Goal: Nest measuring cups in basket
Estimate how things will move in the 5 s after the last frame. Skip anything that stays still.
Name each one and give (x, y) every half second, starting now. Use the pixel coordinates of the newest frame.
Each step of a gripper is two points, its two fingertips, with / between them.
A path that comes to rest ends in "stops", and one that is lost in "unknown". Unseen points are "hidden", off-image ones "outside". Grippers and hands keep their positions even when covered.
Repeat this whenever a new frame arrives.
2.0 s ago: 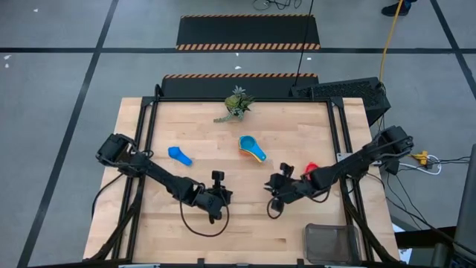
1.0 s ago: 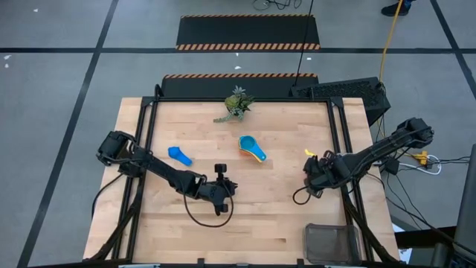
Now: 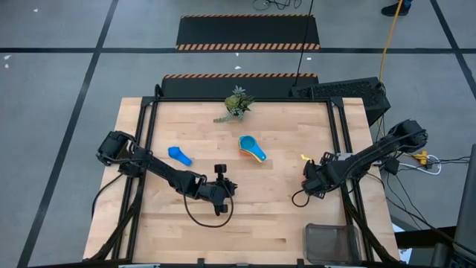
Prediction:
red measuring cup: hidden (310, 171) hidden hidden (283, 186) (275, 185) (271, 184) stops
robot's left gripper: (237, 185)/(237, 186) (237, 185)/(237, 187) (236, 187)/(236, 188) (237, 187)/(237, 189) (245, 181)/(245, 189) (250, 177)/(249, 189) (258, 172)/(257, 182) (261, 171)/(260, 181) (262, 175)/(261, 182) stops
robot's right gripper: (318, 179)/(323, 165) (319, 180)/(323, 168) (317, 180)/(318, 174) (312, 178)/(313, 178) (284, 186)/(284, 186) (270, 183)/(270, 183) stops

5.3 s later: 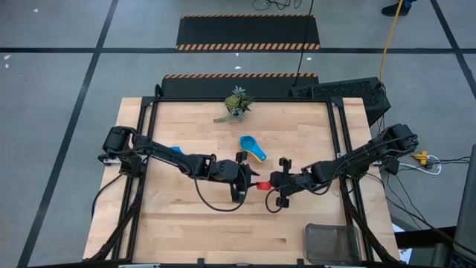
red measuring cup: (268, 185) (266, 185) (266, 185) (266, 185) (265, 185) (265, 184) (264, 184) (264, 184) (265, 184) (262, 182) (247, 169)
robot's left gripper: (258, 175)/(258, 183) (255, 176)/(254, 182) (254, 175)/(253, 184) (253, 176)/(252, 183) (252, 175)/(252, 181) (254, 176)/(254, 183) (253, 176)/(252, 182) (252, 180)/(252, 180) (254, 180)/(254, 180) (253, 180)/(253, 180) (232, 164)/(232, 164)
robot's right gripper: (267, 183)/(267, 183) (267, 182)/(267, 182) (267, 182)/(267, 182) (267, 182)/(267, 182) (267, 182)/(267, 182) (266, 183)/(266, 183) (264, 183)/(264, 183) (264, 183)/(264, 183) (263, 183)/(264, 180) (265, 187)/(267, 174) (266, 183)/(268, 169)

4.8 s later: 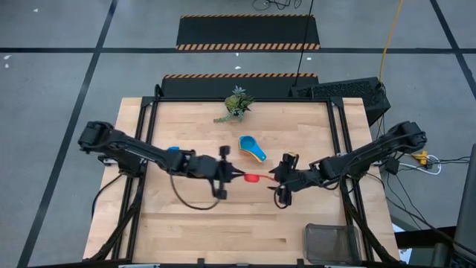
red measuring cup: (256, 178) (233, 155) (228, 154) (228, 156) (228, 156) (230, 156) (240, 154) (249, 153) (253, 146) (254, 145) (252, 142)
robot's left gripper: (244, 173)/(244, 173) (220, 155)/(220, 155) (215, 154)/(215, 154) (215, 156)/(215, 156) (215, 155)/(215, 155) (215, 151)/(216, 156) (212, 142)/(217, 155) (213, 140)/(216, 150) (212, 137)/(216, 145) stops
robot's right gripper: (267, 186)/(269, 172) (261, 170)/(266, 155) (251, 161)/(257, 146) (249, 155)/(254, 144) (249, 151)/(250, 147) (249, 151)/(249, 151) (260, 150)/(260, 150) (267, 152)/(267, 152) (270, 147)/(270, 147) (263, 151)/(263, 151) (261, 146)/(261, 146)

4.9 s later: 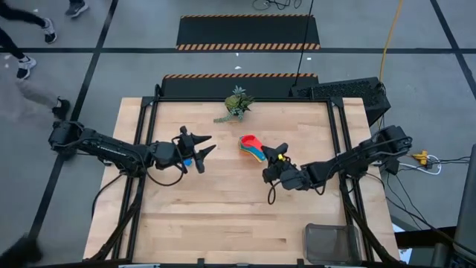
robot's right gripper: (262, 147)/(262, 147) (262, 145)/(262, 145) (263, 145)/(263, 145) (263, 145)/(263, 145) (263, 145)/(263, 145) (263, 145)/(263, 145) (263, 147)/(263, 144) (263, 148)/(263, 146) (263, 149)/(263, 149) (263, 152)/(263, 151) (262, 158)/(262, 152)

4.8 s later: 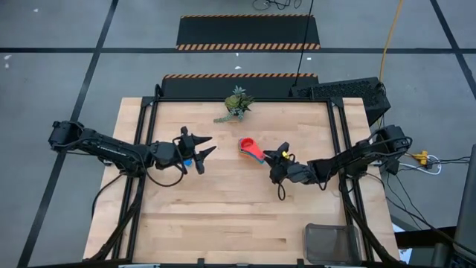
robot's left gripper: (212, 138)/(216, 147) (212, 139)/(216, 147) (213, 140)/(216, 149) (210, 148)/(213, 157) (191, 164)/(195, 172) (183, 164)/(187, 172) (189, 159)/(194, 171) (188, 158)/(193, 166) (185, 157)/(189, 162) (190, 158)/(190, 158) (193, 159)/(193, 160)
robot's right gripper: (263, 156)/(263, 151) (266, 159)/(267, 151) (268, 158)/(270, 150) (261, 157)/(264, 147) (260, 165)/(263, 153) stops

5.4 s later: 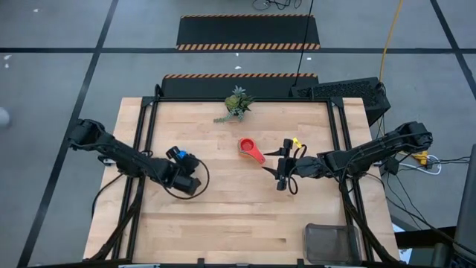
small dark blue measuring cup: (183, 157) (194, 164) (204, 168) (213, 172) (222, 175) (231, 178) (236, 178) (242, 178) (244, 176) (242, 172) (242, 170)
robot's left gripper: (194, 162)/(194, 162) (205, 172)/(205, 173) (212, 175)/(212, 175) (216, 175)/(216, 175) (222, 180)/(222, 180) (226, 183)/(226, 184) (227, 178)/(227, 185) (222, 158)/(226, 173) (218, 155)/(221, 168) (217, 156)/(219, 169) (219, 148)/(221, 161)
robot's right gripper: (262, 166)/(264, 154) (248, 171)/(250, 160) (233, 182)/(234, 171) (231, 185)/(232, 173) (226, 191)/(227, 178) (227, 185)/(228, 177) (227, 182)/(227, 182) (244, 174)/(244, 173) (242, 178)/(242, 178) (243, 175)/(243, 175) (249, 169)/(249, 169)

